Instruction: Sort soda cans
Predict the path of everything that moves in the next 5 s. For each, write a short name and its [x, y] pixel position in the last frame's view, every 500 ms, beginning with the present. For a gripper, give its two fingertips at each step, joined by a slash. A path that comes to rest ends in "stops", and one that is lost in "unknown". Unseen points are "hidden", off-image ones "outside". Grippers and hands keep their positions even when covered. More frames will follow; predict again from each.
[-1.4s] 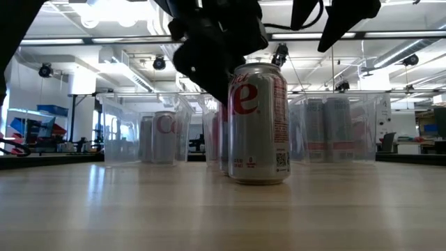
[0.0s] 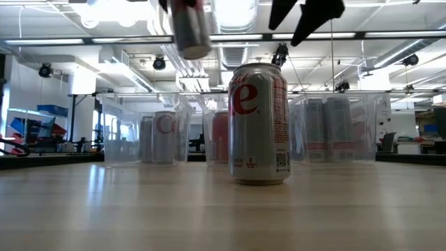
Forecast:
silver Diet Coke can: [190, 21] [170, 59] [150, 97] [138, 124] [138, 131] [138, 132] [137, 134] stops
robot's left gripper: [198, 18]/[194, 3] [146, 58]/[147, 55] [145, 96]/[150, 96] [144, 115]/[151, 115] [144, 123]/[152, 122] [143, 123]/[152, 123] [140, 123]/[150, 122] [160, 103]/[168, 95] [171, 98]/[181, 96] [169, 113]/[182, 113] [176, 111]/[188, 111]
robot's right gripper: [272, 30]/[292, 45] [254, 26]/[275, 43] [254, 25]/[275, 43] [255, 29]/[278, 46] [258, 35]/[279, 51] [258, 35]/[279, 51] [257, 35]/[280, 51] [257, 36]/[281, 53] [255, 34]/[280, 52] [259, 29]/[284, 50] [259, 31]/[284, 51]

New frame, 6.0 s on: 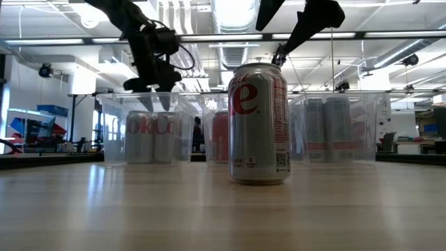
silver Diet Coke can: [259, 124] [259, 124] [259, 124] [254, 124] [242, 124] [232, 124] [234, 124] [238, 123] [256, 87] [260, 44] [211, 68]
robot's left gripper: [153, 110]/[167, 110] [144, 114]/[160, 113] [147, 107]/[161, 105] [171, 27]/[163, 4] [162, 56]/[145, 28] [161, 91]/[138, 68] [212, 101]/[191, 78] [255, 110]/[239, 85] [263, 104]/[261, 78] outside [186, 31]/[198, 22]
robot's right gripper: [259, 31]/[285, 51] [263, 36]/[290, 55] [265, 35]/[290, 54] [342, 49]/[346, 68] [306, 144]/[313, 145] [233, 126]/[256, 131] [277, 113]/[296, 122] [321, 101]/[333, 110] [339, 67]/[344, 77] outside/[337, 2] outside/[343, 18]

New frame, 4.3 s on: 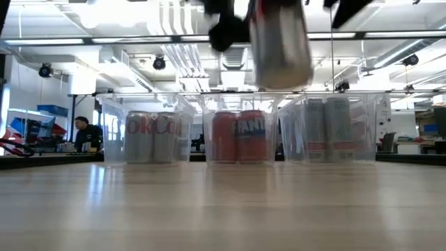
silver Diet Coke can: [279, 35] [231, 58] [182, 82] [176, 107] [177, 128] [176, 137] stops
robot's left gripper: [280, 38]/[292, 1] [214, 10]/outside [168, 67]/[181, 65] [176, 93]/[189, 90] [179, 111]/[194, 108] [177, 115]/[193, 113] [178, 121]/[191, 120] [178, 121]/[192, 119] [172, 90]/[184, 82] [136, 104]/[153, 94] [128, 106]/[144, 98]
robot's right gripper: [327, 8]/[335, 27] outside/[344, 9] outside/[337, 20] outside/[335, 23] [305, 5]/[332, 27] [305, 5]/[332, 27] [306, 7]/[333, 28] [306, 7]/[333, 29] [306, 7]/[333, 29] [304, 12]/[330, 31] [302, 11]/[329, 31]

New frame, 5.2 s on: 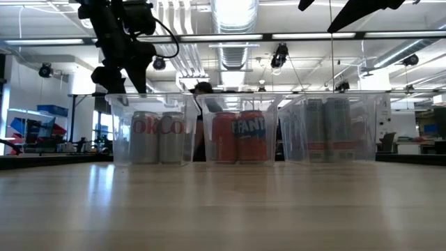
robot's left gripper: [127, 105]/[142, 97] [135, 97]/[150, 87] [166, 25]/[173, 13] [181, 2]/outside [175, 9]/outside [132, 20]/outside [129, 51]/[114, 29] [129, 87]/[116, 65] [131, 81]/[122, 61] [122, 66]/[108, 42] [122, 60]/[108, 39]
robot's right gripper: [301, 10]/[329, 31] [300, 3]/[327, 25] outside outside outside outside [344, 15]/[343, 15] [358, 27]/[358, 28] [353, 19]/[353, 20] [375, 9]/[375, 9] [362, 28]/[361, 28]

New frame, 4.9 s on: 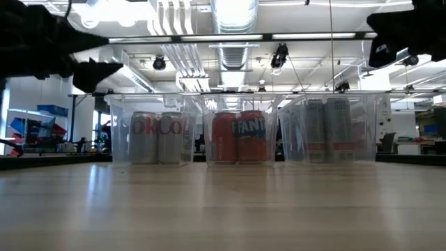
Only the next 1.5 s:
robot's left gripper: [122, 65]/[108, 43] [123, 77]/[117, 63] [123, 88]/[114, 74] [124, 92]/[115, 78]
robot's right gripper: [367, 24]/[367, 24] [356, 42]/[355, 42] [355, 51]/[354, 51] [355, 51]/[354, 51]

